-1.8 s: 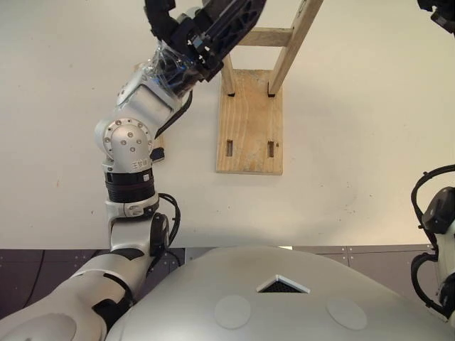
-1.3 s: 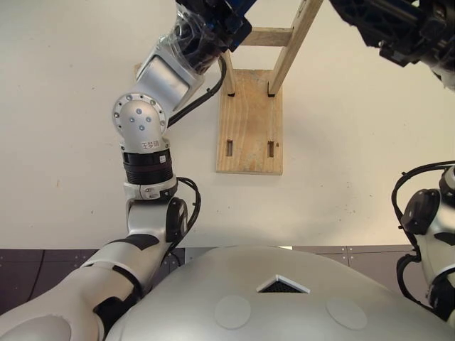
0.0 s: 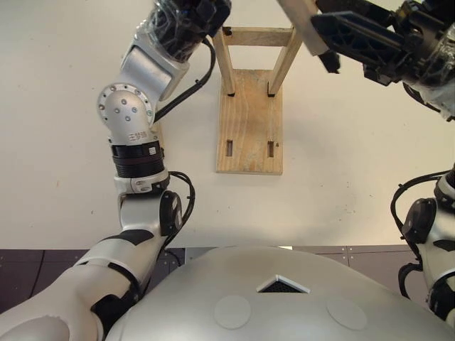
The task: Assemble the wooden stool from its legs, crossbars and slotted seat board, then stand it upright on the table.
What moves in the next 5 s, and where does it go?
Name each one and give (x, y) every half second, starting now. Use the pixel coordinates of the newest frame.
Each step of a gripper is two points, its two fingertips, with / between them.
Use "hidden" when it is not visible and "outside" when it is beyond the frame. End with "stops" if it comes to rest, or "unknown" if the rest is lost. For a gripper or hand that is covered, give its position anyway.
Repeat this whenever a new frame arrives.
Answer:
slotted seat board with two fitted legs: (251, 107) (251, 107) (251, 108) (251, 108) (254, 101) (257, 97) stops
wooden leg with crossbar: (296, 10) (272, 45) (247, 79) (222, 114) (223, 107) (224, 105) (224, 107) stops
single slotted wooden leg: (150, 113) (150, 113) (150, 113) (150, 113) (152, 113) (153, 112) (150, 113) (146, 114) (141, 114) (110, 1) (178, 1)
left gripper: (252, 0)/(231, 0) (248, 45)/(233, 36) (244, 90)/(234, 71) (240, 134)/(236, 107) (240, 127)/(237, 101) (241, 126)/(238, 101) (220, 126)/(214, 106) (186, 121)/(173, 111) (151, 116)/(133, 115) outside outside
right gripper: (311, 20)/(316, 2) (327, 29)/(333, 15) (342, 39)/(350, 28) (358, 48)/(367, 41) (354, 52)/(362, 45) (349, 51)/(360, 45) (346, 56)/(357, 51) (342, 64)/(354, 61) (338, 73)/(351, 71) (370, 12)/(376, 11) outside

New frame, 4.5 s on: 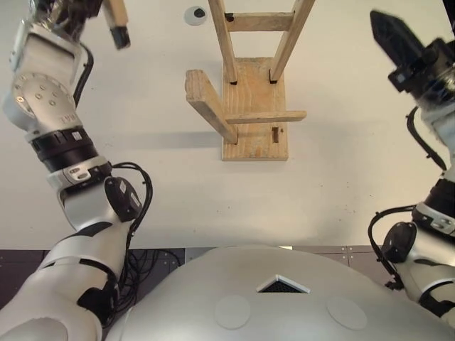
slotted seat board with two fitted legs: (255, 94) (255, 94) (255, 94) (255, 94) (255, 94) (255, 94) (254, 95) (253, 96) (251, 95) (248, 92) (245, 91)
wooden leg with crossbar: (221, 108) (221, 108) (221, 108) (221, 108) (221, 108) (221, 108) (220, 108) (219, 108) (215, 108) (209, 107) (205, 107)
single slotted wooden leg: (110, 1) (178, 1) (188, 2) (197, 4) (301, 25) (325, 57) (330, 72) (336, 88) (333, 94) (326, 94) (320, 95)
left gripper: outside outside outside outside (183, 0)/(173, 0) (173, 5)/(164, 1) (172, 15)/(163, 11) (172, 25)/(163, 20) (210, 55)/(207, 27) (273, 98)/(281, 32) (287, 140)/(291, 89)
right gripper: (370, 12)/(376, 11) outside outside outside (312, 0)/(321, 0) (314, 53)/(321, 43) (317, 76)/(322, 61) (319, 100)/(324, 79) (315, 111)/(319, 87) (306, 115)/(310, 88) (300, 117)/(303, 90)

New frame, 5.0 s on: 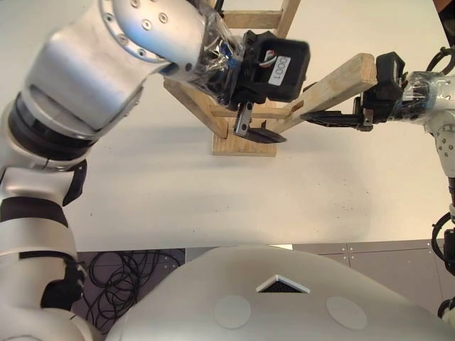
slotted seat board with two fitted legs: (245, 91) (238, 82) (234, 79) (229, 77) (222, 75) (216, 74) (214, 73) (214, 71) (228, 69) (241, 68) (247, 72)
wooden leg with crossbar: (205, 107) (191, 90) (183, 84) (178, 83) (172, 82) (166, 78) (163, 70) (169, 64) (215, 65) (260, 66) (289, 71)
single slotted wooden leg: (320, 95) (300, 83) (286, 81) (276, 82) (264, 79) (254, 74) (248, 67) (249, 59) (275, 45) (301, 31) (311, 27)
left gripper: (287, 140)/(291, 89) (253, 116)/(261, 89) (238, 105)/(244, 87) (234, 101)/(239, 83) (231, 98)/(235, 81) (229, 98)/(232, 80) outside outside outside (243, 141)/(239, 126) (229, 116)/(224, 100)
right gripper: (300, 117)/(303, 90) (281, 103)/(287, 77) (267, 101)/(275, 75) (258, 103)/(265, 76) (248, 101)/(254, 74) (240, 96)/(246, 70) (236, 90)/(242, 64) (238, 82)/(246, 58) (264, 72)/(279, 50) (290, 62)/(312, 41) (300, 82)/(321, 61)

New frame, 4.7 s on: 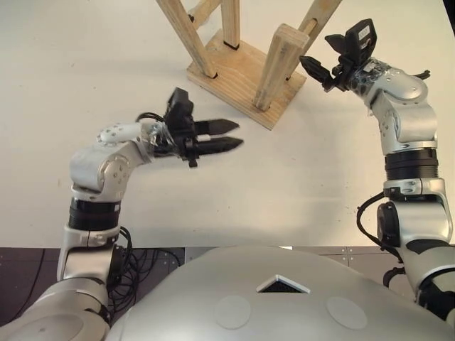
slotted seat board with two fitted legs: (246, 67) (247, 75) (249, 83) (253, 93) (255, 92) (244, 91) (233, 90) (228, 89) (226, 87) (215, 57) hidden
wooden leg with crossbar: (279, 67) (296, 74) (313, 81) (326, 87) (330, 80) (304, 60) (277, 40) (264, 30) (261, 27) (259, 11) (280, 15)
single slotted wooden leg: (311, 25) (310, 28) (309, 32) (304, 37) (302, 34) (283, 46) (264, 58) (254, 65) (252, 65) hidden hidden
left gripper: (243, 141)/(239, 126) (220, 100)/(214, 83) (197, 58)/(188, 41) (188, 129)/(182, 113) (218, 120)/(215, 107) (185, 96)/(183, 86) (152, 72)/(150, 64) (141, 106)/(132, 92) (181, 124)/(173, 100) (171, 80)/(161, 67) outside
right gripper: (300, 58)/(325, 38) (300, 98)/(318, 76) (300, 139)/(312, 115) (306, 129)/(318, 104) (296, 115)/(307, 102) (310, 99)/(319, 91) (324, 83)/(330, 79) (299, 109)/(309, 90) (273, 100)/(282, 81) (282, 65)/(287, 53) outside

